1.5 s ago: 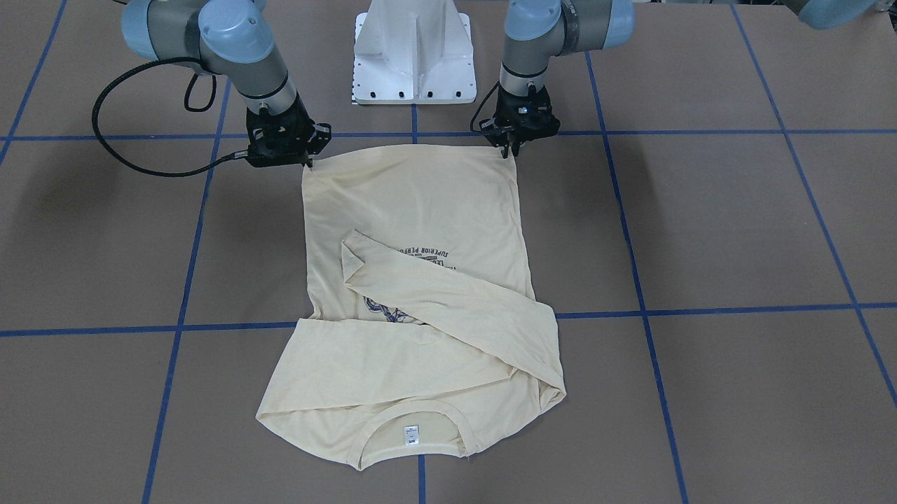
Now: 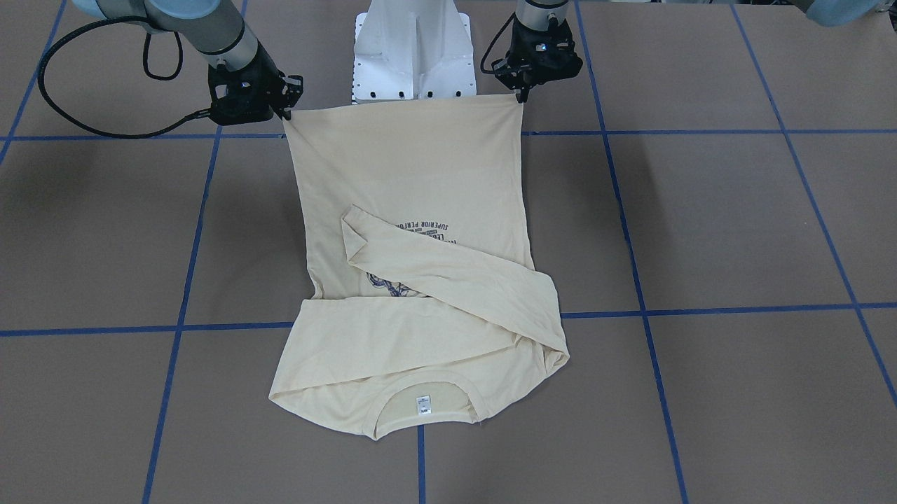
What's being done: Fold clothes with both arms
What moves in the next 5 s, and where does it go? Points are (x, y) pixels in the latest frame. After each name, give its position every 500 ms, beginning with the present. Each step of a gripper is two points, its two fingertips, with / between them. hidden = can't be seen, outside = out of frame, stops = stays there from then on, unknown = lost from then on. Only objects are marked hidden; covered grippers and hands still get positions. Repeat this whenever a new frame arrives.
cream long-sleeve shirt: (415, 269) (414, 271) (413, 274) (412, 278) (414, 287) stops
robot's left gripper: (520, 99)/(520, 99) (512, 67)/(512, 67) (524, 91)/(523, 91) (545, 185)/(544, 185) (556, 285)/(556, 285) (554, 297)/(553, 297) (549, 305)/(549, 305) (554, 308)/(553, 308) (555, 309)/(554, 309) (555, 313)/(555, 313) (548, 314)/(547, 314)
robot's right gripper: (288, 116)/(287, 116) (280, 85)/(279, 85) (272, 133)/(271, 133) (268, 212)/(267, 212) (279, 299)/(279, 299) (284, 313)/(283, 313) (294, 316)/(293, 316) (285, 324)/(284, 324) (282, 326)/(281, 326) (282, 325)/(281, 325) (292, 323)/(291, 323)

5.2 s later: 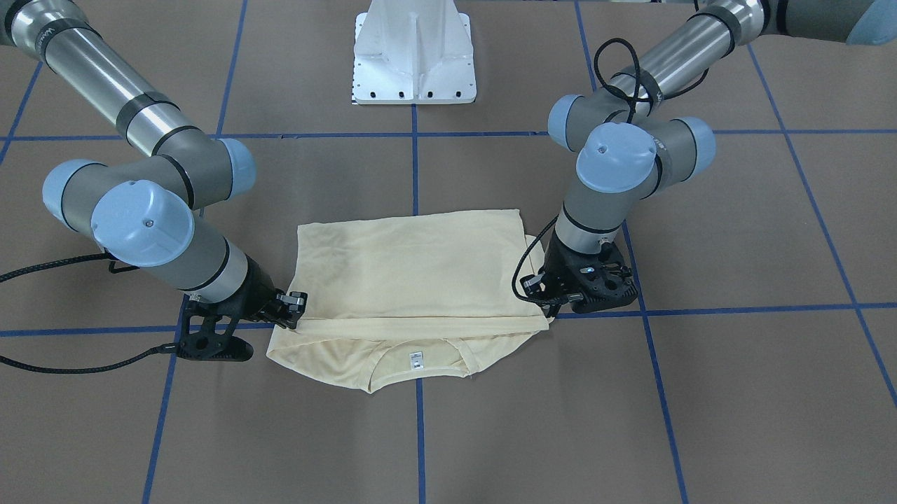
cream long-sleeve shirt: (415, 294) (415, 294) (415, 294) (415, 294) (415, 294) (409, 290) (389, 276) (368, 262) (348, 243) (328, 203) (318, 180)
robot's left gripper: (549, 313)/(546, 314) (567, 305)/(532, 310) (576, 291)/(526, 297) (573, 280)/(523, 284) (573, 278)/(522, 281) stops
robot's right gripper: (294, 324)/(289, 324) (305, 327)/(266, 327) (311, 282)/(262, 281) (319, 245)/(275, 241) (325, 236)/(286, 233) (321, 232)/(301, 231) (308, 227)/(307, 227) (287, 202)/(286, 202) (254, 149)/(253, 149) (264, 95)/(264, 95) (280, 61)/(279, 61)

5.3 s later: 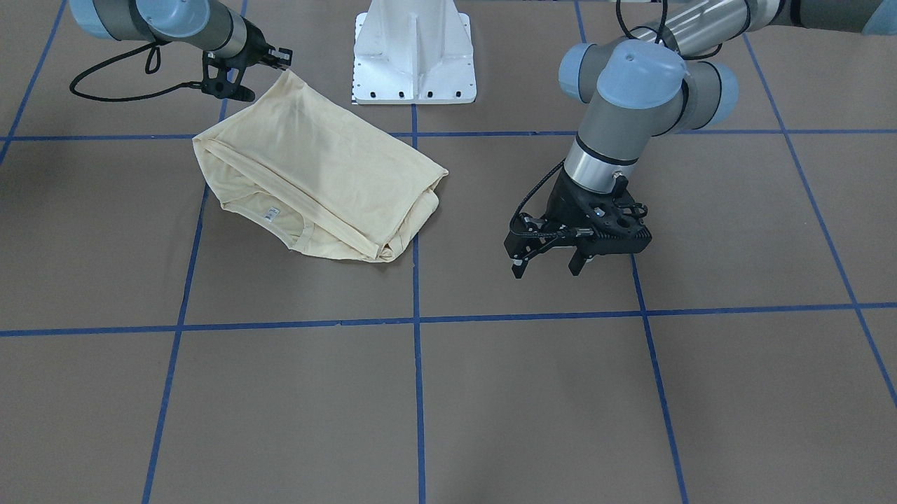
robot's left gripper: (569, 272)/(517, 274) (516, 211)/(468, 207) (466, 155)/(426, 160) (459, 149)/(423, 157) (456, 163)/(422, 171) (457, 172)/(427, 180) (455, 174)/(427, 181) (451, 173)/(425, 180) (451, 173)/(425, 180) (447, 174)/(427, 179) (436, 176)/(436, 176)
robot's right gripper: (284, 67)/(280, 66) (292, 123)/(256, 120) (279, 173)/(237, 177) (272, 191)/(229, 197) (272, 193)/(227, 199) (271, 193)/(227, 200) (269, 196)/(225, 202) (267, 198)/(223, 204) stops

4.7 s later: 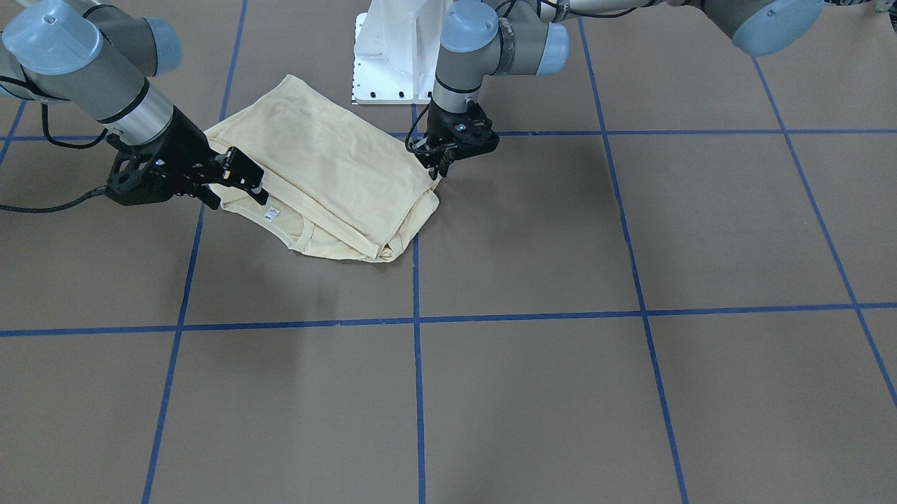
cream long-sleeve shirt: (322, 176) (322, 176) (327, 179) (344, 192) (366, 211) (377, 233) (389, 255) (401, 276) stops
robot's left gripper: (444, 175)/(429, 178) (435, 174)/(434, 174) (439, 182)/(439, 182) (460, 215)/(460, 215) (469, 255)/(469, 256) (465, 306)/(464, 306) (473, 353)/(473, 353) (474, 364)/(468, 365) (512, 333)/(465, 337) (563, 289)/(516, 297) (584, 275)/(537, 283)
robot's right gripper: (265, 202)/(221, 206) (262, 205)/(218, 209) (261, 206)/(217, 210) (253, 210)/(209, 213) (250, 214)/(205, 217) (249, 217)/(205, 219) (248, 219)/(204, 221) (248, 220)/(203, 223) (262, 214)/(215, 223) (322, 206)/(272, 216) (365, 187)/(320, 199)

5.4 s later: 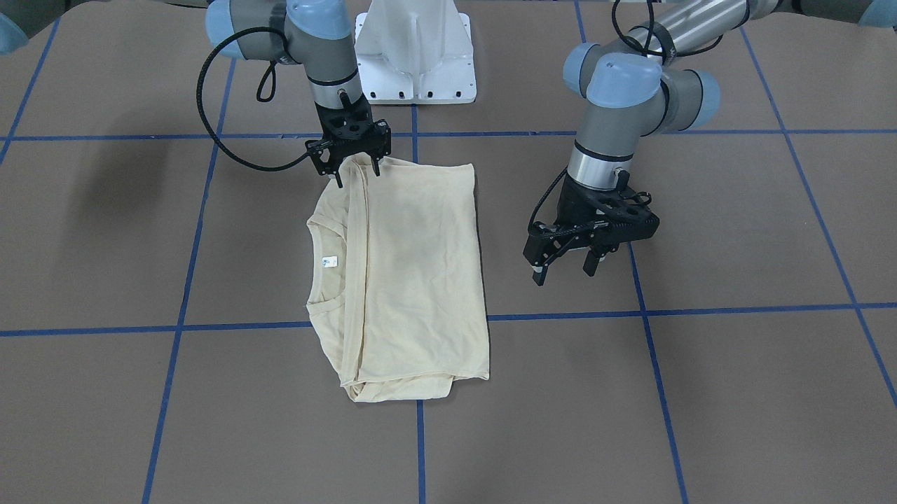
robot's right gripper: (375, 175)/(341, 186) (368, 179)/(351, 185) (370, 176)/(354, 182) (368, 178)/(357, 181) (358, 182)/(358, 182) (347, 180)/(347, 180) (341, 173)/(341, 173) (342, 169)/(341, 169) (352, 172)/(323, 180) (344, 196)/(296, 208) (346, 231)/(299, 243)

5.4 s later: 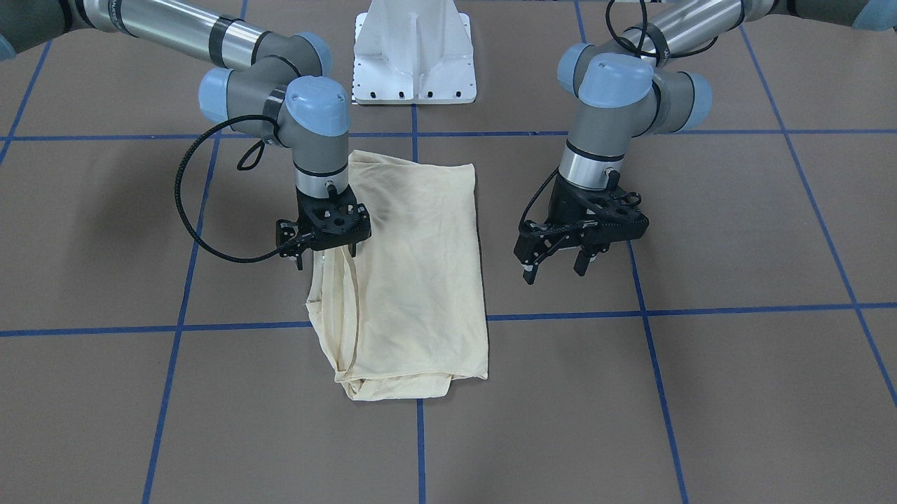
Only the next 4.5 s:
robot's left gripper: (576, 275)/(529, 282) (576, 275)/(529, 282) (576, 275)/(529, 282) (575, 275)/(528, 281) (562, 267)/(514, 271) (551, 253)/(501, 252) (549, 249)/(498, 247) (546, 248)/(495, 245) (544, 247)/(493, 244) (506, 206)/(457, 200)
robot's right gripper: (350, 255)/(301, 267) (349, 271)/(300, 283) (319, 285)/(269, 299) (307, 294)/(254, 311) (335, 312)/(281, 330) (344, 328)/(291, 345) (350, 329)/(299, 346) (332, 334)/(280, 350) (306, 344)/(253, 362) (295, 287)/(237, 304)

